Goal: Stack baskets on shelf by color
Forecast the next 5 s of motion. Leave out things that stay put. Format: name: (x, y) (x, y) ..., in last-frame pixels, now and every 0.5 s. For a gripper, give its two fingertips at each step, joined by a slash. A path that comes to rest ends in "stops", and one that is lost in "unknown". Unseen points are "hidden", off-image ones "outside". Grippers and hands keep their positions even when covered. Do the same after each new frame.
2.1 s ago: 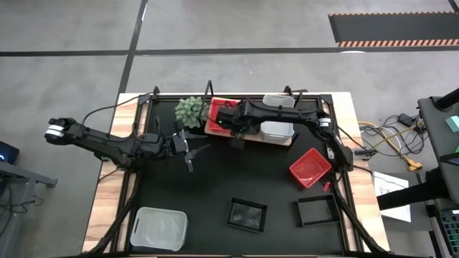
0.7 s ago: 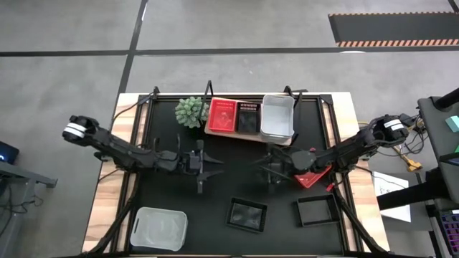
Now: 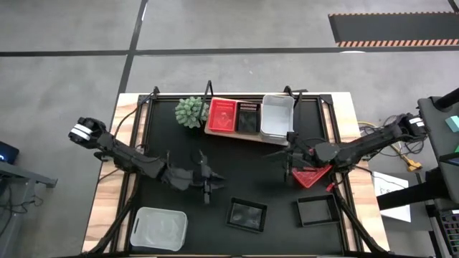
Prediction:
black plastic basket: (247, 215) (247, 215) (247, 215) (245, 212) (243, 209) (241, 206) (241, 205) (240, 205) (239, 205) (237, 189) (237, 166)
left gripper: (224, 186)/(226, 179) (224, 209)/(232, 204) (226, 210)/(234, 207) (226, 207)/(233, 205) (225, 204)/(230, 202) (225, 200)/(228, 199) (224, 199)/(227, 199) (222, 200)/(229, 196) (216, 191)/(222, 185) (210, 172)/(213, 167) (205, 155)/(205, 152)
right gripper: (264, 161)/(264, 155) (270, 156)/(270, 153) (270, 156)/(270, 153) (273, 160)/(273, 156) (276, 165)/(276, 160) (280, 170)/(279, 164) (271, 184)/(269, 177) (254, 198)/(252, 190) (249, 209)/(246, 204) (249, 192)/(247, 188) (250, 166)/(248, 164)

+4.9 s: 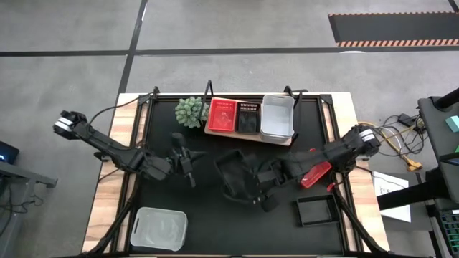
black plastic basket: (235, 173) (243, 141) (249, 116) (248, 118) stops
right gripper: (249, 173)/(247, 170) (254, 142)/(253, 140) (259, 117)/(257, 116) (259, 119)/(257, 118) (258, 120)/(256, 118) (258, 120)/(256, 118) (258, 120)/(254, 119) (258, 122)/(251, 120) (256, 122)/(250, 120) (250, 122)/(245, 119) (242, 124)/(239, 119)

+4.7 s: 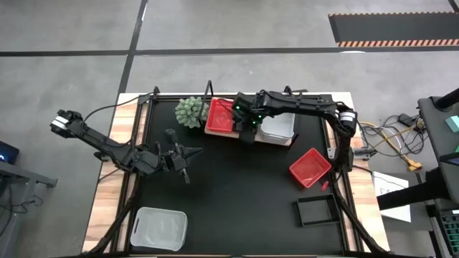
white plastic basket: (159, 229) (159, 229) (159, 229) (159, 229) (159, 229) (159, 229) (159, 229) (162, 220) (175, 185) (177, 174) (178, 174)
left gripper: (202, 150)/(202, 148) (202, 150)/(202, 148) (202, 150)/(202, 148) (202, 150)/(202, 148) (207, 154)/(207, 150) (219, 189)/(219, 186) (168, 216)/(176, 209) (170, 207)/(173, 204) (185, 181)/(187, 178) (191, 173)/(194, 170) (194, 163)/(196, 158)
right gripper: (246, 123)/(242, 119) (240, 124)/(238, 120) (239, 127)/(237, 123) (239, 134)/(237, 128) (250, 171)/(248, 166) (257, 171)/(256, 168) (260, 171)/(260, 168) (260, 171)/(260, 168) (259, 171)/(258, 169) (250, 171)/(249, 169) (228, 173)/(227, 169)

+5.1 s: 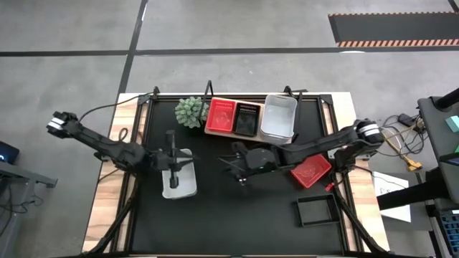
white plastic basket: (179, 173) (179, 173) (179, 173) (179, 173) (179, 173) (185, 173) (201, 174) (204, 174) (204, 173) (207, 169) (207, 167)
left gripper: (195, 161)/(196, 156) (191, 153)/(192, 148) (188, 145)/(188, 140) (185, 149)/(186, 144) (181, 153)/(183, 147) (184, 157)/(186, 154) (184, 183)/(189, 180) (177, 197)/(185, 194) (177, 184)/(185, 181) (182, 178)/(187, 174) (190, 179)/(196, 174)
right gripper: (224, 173)/(223, 168) (221, 171)/(220, 166) (219, 170)/(217, 163) (233, 173)/(232, 166) (247, 175)/(246, 169) (258, 177)/(257, 171) (260, 176)/(260, 171) (260, 176)/(260, 171) (260, 176)/(260, 171) (260, 176)/(259, 171) (253, 176)/(252, 170)

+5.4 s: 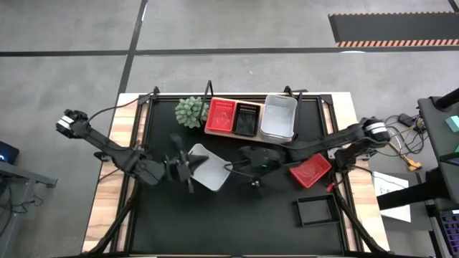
white plastic basket: (207, 167) (206, 167) (206, 166) (212, 161) (224, 154) (241, 140) (263, 123) (280, 109) (280, 111) (280, 113) (279, 115)
left gripper: (207, 160)/(208, 157) (204, 155)/(204, 153) (201, 152)/(201, 149) stops
right gripper: (237, 173)/(236, 166) (222, 170)/(224, 162) (218, 165)/(222, 160) (224, 160)/(226, 157) (237, 154)/(239, 151) (255, 142)/(257, 140) (276, 125)/(279, 124) (293, 113)/(296, 112) (293, 115)/(296, 114) stops

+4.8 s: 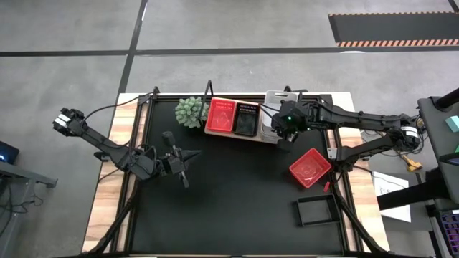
red plastic basket: (310, 168) (310, 168) (310, 168) (310, 168) (310, 168) (310, 168) (310, 168) (310, 168) (308, 169) (304, 172) (281, 168)
right gripper: (293, 118)/(296, 118) (290, 117)/(298, 116) (273, 140)/(277, 135) (265, 182)/(267, 176) (290, 173)/(296, 167) (293, 176)/(299, 170) (294, 177)/(301, 172) (296, 177)/(299, 174) (294, 177)/(297, 175) (292, 179)/(294, 176) (277, 173)/(279, 171)

